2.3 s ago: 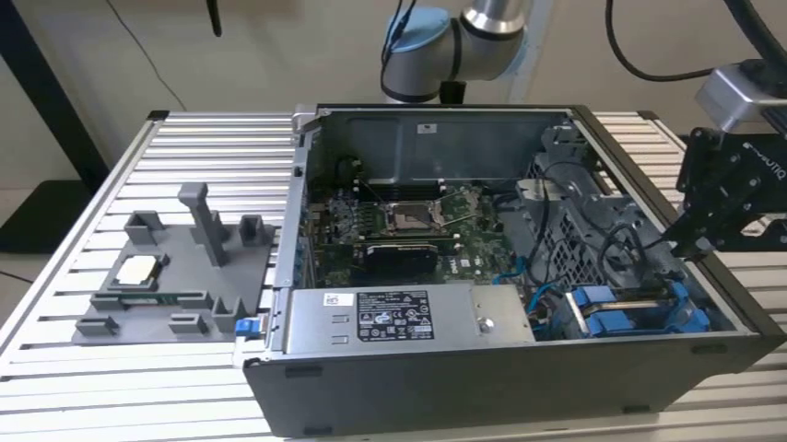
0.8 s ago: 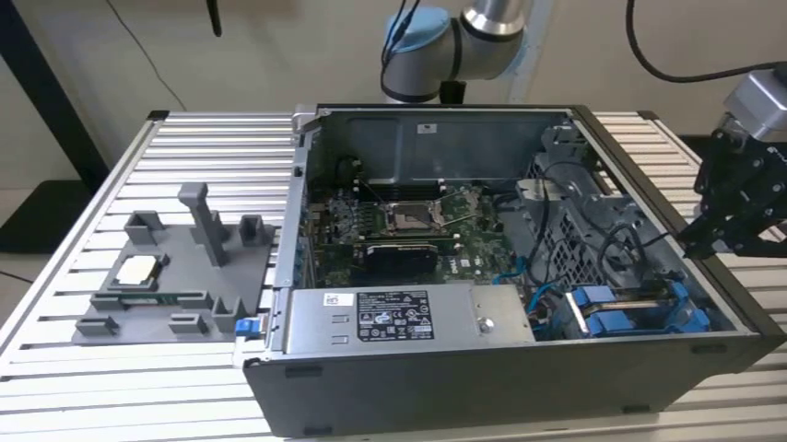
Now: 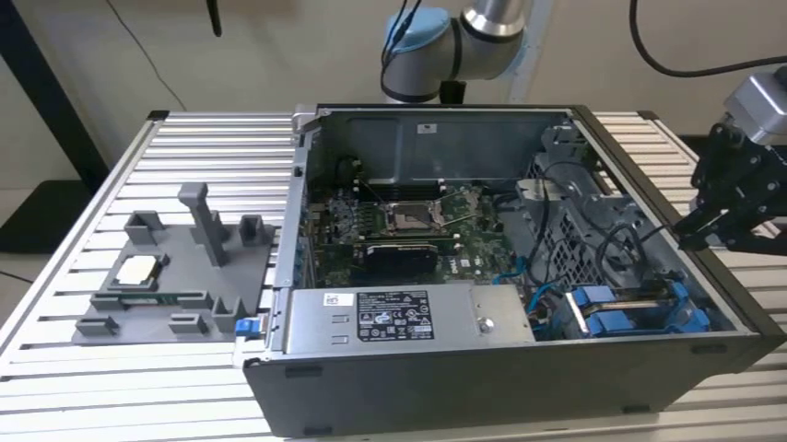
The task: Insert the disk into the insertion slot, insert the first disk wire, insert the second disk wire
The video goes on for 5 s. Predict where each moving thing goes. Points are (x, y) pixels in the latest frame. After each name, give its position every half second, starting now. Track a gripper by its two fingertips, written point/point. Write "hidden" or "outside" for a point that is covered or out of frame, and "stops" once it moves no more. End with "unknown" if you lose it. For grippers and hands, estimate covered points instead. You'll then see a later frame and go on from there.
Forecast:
black disk cable: (644, 237) (641, 235) (638, 233) (636, 231) (633, 230) (629, 230) (624, 230) (620, 230) (616, 230) (614, 233) (612, 237)
gripper: (683, 231)/(691, 246) (683, 231)/(689, 243) (684, 234)/(687, 240) (680, 234)/(683, 239) (674, 230)/(676, 236) (664, 228)/(666, 234) (651, 229)/(654, 234) (639, 231)/(641, 236) (632, 236)/(634, 242) (633, 245)/(636, 251) (633, 247)/(636, 253)

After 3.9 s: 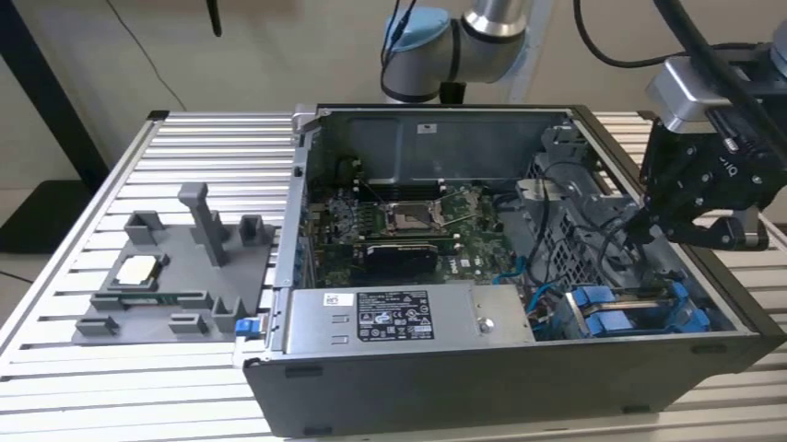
black disk cable: (616, 230) (614, 233) (612, 236) (610, 239) (608, 242) (607, 245) (607, 248) (608, 250) stops
gripper: (632, 235)/(635, 240) (633, 244)/(636, 249) (633, 247)/(636, 252) (631, 251)/(634, 256) (629, 256)/(632, 261) (630, 259)/(633, 265) (633, 261)/(635, 267) (634, 264)/(637, 269) (635, 266)/(638, 272) (635, 270)/(638, 275) (636, 273)/(639, 279)

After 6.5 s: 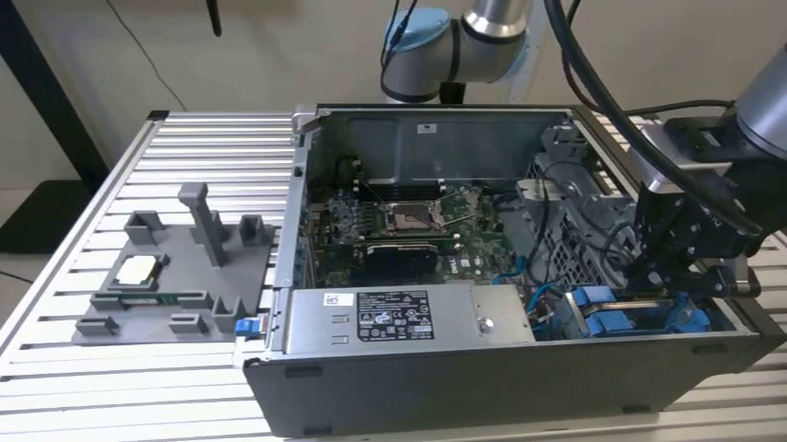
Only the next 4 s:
gripper: (637, 278)/(640, 283) (636, 279)/(639, 285) (634, 282)/(637, 289) (636, 273)/(643, 286) (638, 271)/(645, 284) (639, 272)/(646, 285) (642, 271)/(649, 284) (646, 267)/(653, 280) (653, 258)/(661, 271)

